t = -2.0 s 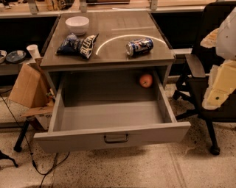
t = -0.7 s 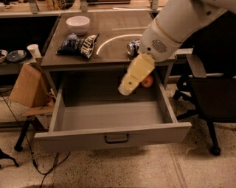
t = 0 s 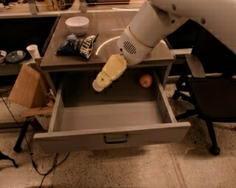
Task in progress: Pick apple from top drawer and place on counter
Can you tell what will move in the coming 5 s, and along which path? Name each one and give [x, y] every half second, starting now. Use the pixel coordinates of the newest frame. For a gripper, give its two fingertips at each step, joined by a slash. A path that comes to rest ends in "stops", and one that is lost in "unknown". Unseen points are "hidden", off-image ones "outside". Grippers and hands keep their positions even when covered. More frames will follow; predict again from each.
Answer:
robot gripper: [96, 89]/[96, 86] [97, 87]/[96, 84] [99, 87]/[98, 83] [109, 93]/[109, 89] [108, 93]/[108, 89] [105, 91]/[105, 88] [105, 91]/[105, 88] [104, 88]/[104, 85] [103, 85]/[103, 82] [107, 83]/[107, 80] [111, 80]/[112, 78]

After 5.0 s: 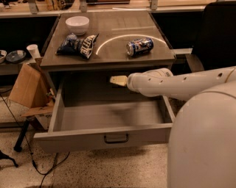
robot gripper: [111, 80]/[112, 78] [111, 79]/[112, 76] [111, 77]/[112, 75] [112, 76]/[113, 74] [114, 76]/[115, 74] [116, 76]/[117, 74] [117, 76]/[119, 74] [118, 76]/[120, 74] stops

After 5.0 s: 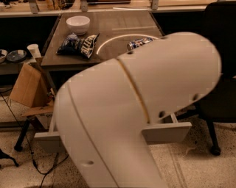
robot gripper: [119, 76]/[121, 73] [119, 75]/[121, 73] [119, 74]/[121, 72] [120, 73]/[122, 71] [121, 72]/[122, 70] [121, 72]/[123, 70] [121, 71]/[123, 69] [122, 70]/[124, 68] [122, 69]/[124, 68] stops

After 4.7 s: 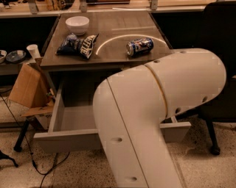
robot gripper: [121, 69]/[123, 67] [120, 69]/[122, 67] [120, 69]/[122, 68] [119, 69]/[121, 68] [119, 70]/[122, 69] [120, 72]/[123, 71] [121, 75]/[124, 73] [123, 81]/[126, 79] [125, 84]/[128, 83] [127, 87]/[129, 86] [127, 88]/[129, 87]

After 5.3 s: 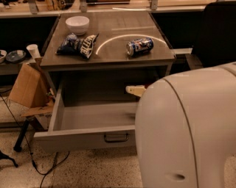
robot gripper: [126, 89]/[129, 88] [126, 88]/[129, 87] [126, 88]/[128, 87] [126, 88]/[129, 87] [127, 87]/[129, 86] [130, 89]/[132, 87] [133, 90]/[134, 88] [133, 90]/[135, 88] [134, 90]/[135, 88] [134, 91]/[135, 86] [133, 92]/[135, 83]

